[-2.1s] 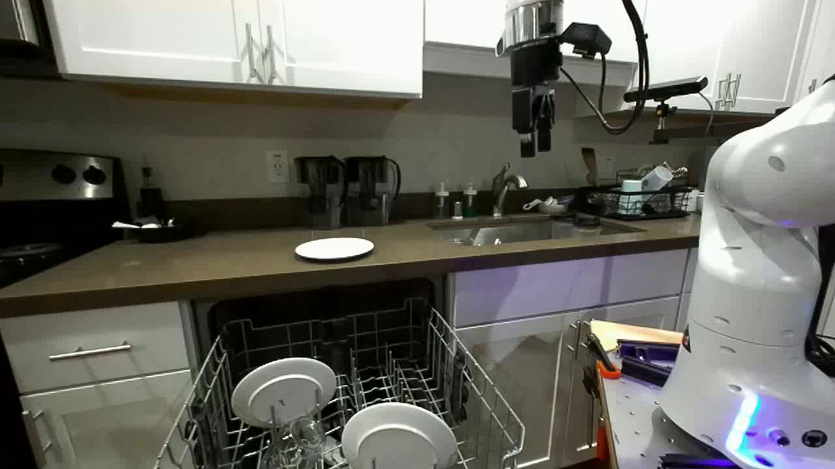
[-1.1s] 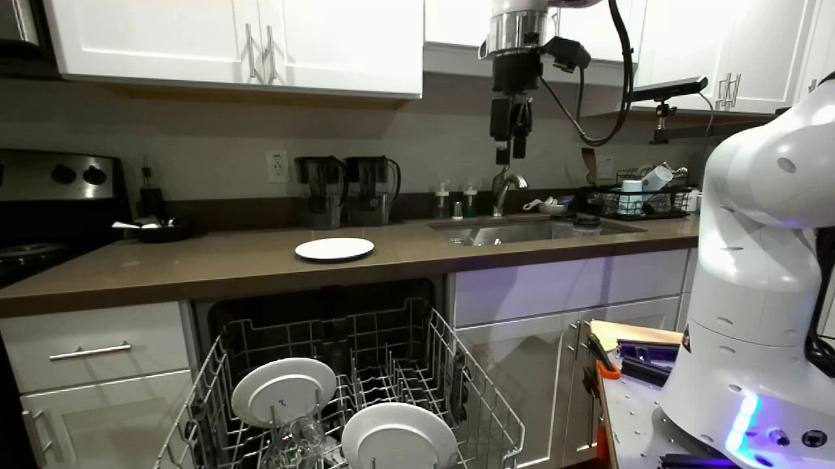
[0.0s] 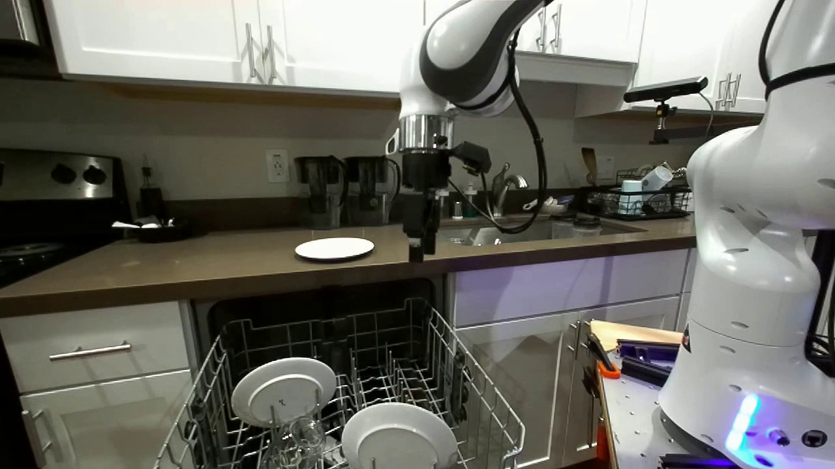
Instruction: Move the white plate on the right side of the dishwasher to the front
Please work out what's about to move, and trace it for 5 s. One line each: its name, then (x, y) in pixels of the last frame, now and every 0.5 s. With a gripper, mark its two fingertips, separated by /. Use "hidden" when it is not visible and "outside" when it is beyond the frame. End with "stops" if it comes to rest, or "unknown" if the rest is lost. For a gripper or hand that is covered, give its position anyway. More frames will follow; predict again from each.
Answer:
gripper: (430, 254)/(417, 261) (404, 297)/(388, 314) (405, 313)/(389, 332) (410, 362)/(396, 389) (396, 385)/(379, 415) (394, 410)/(382, 428) (393, 416)/(389, 421) (398, 416)/(395, 420) (404, 401)/(401, 405) (409, 378)/(405, 383) (408, 376)/(398, 387)

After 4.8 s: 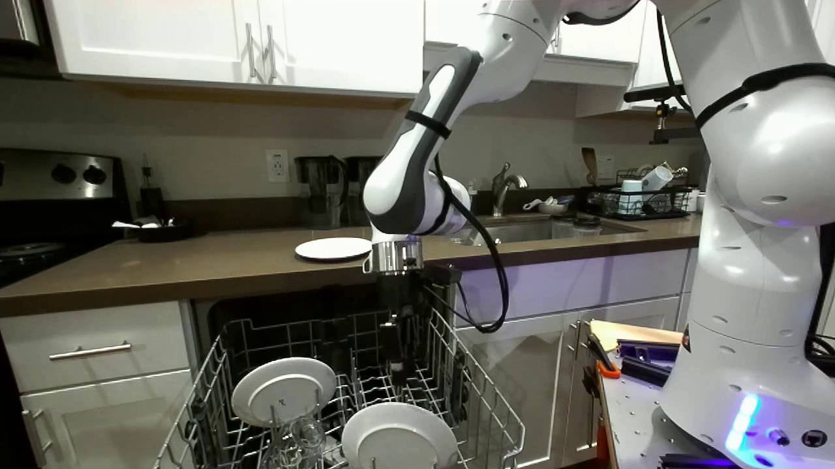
white round plate: (399, 448) (399, 448) (399, 448) (401, 440) (402, 433) (405, 419) (409, 400) (406, 393) (402, 400) (403, 412) (403, 424)
gripper: (409, 376)/(401, 385) (408, 380)/(394, 395) (400, 400)/(391, 424) (400, 422)/(396, 438) (395, 422)/(394, 427) (403, 399)/(402, 402) (406, 376)/(405, 380) (404, 372)/(404, 375) (401, 379)/(402, 383) (403, 391)/(404, 395) (403, 400)/(404, 405)

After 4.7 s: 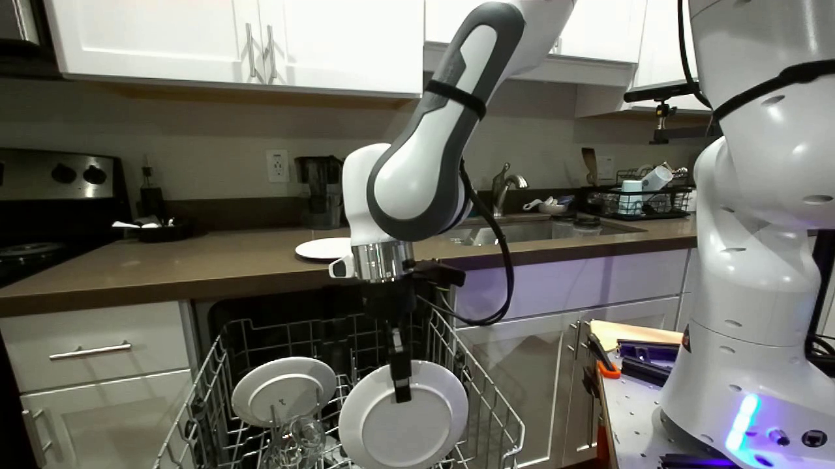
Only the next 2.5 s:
white round plate: (403, 417) (403, 430) (402, 444) (402, 456) (404, 462) (405, 468)
gripper: (403, 396)/(404, 400) (406, 406)/(408, 410) (405, 426)/(406, 431) (401, 438)/(403, 444) (404, 448)/(406, 453) (412, 442)/(417, 457)

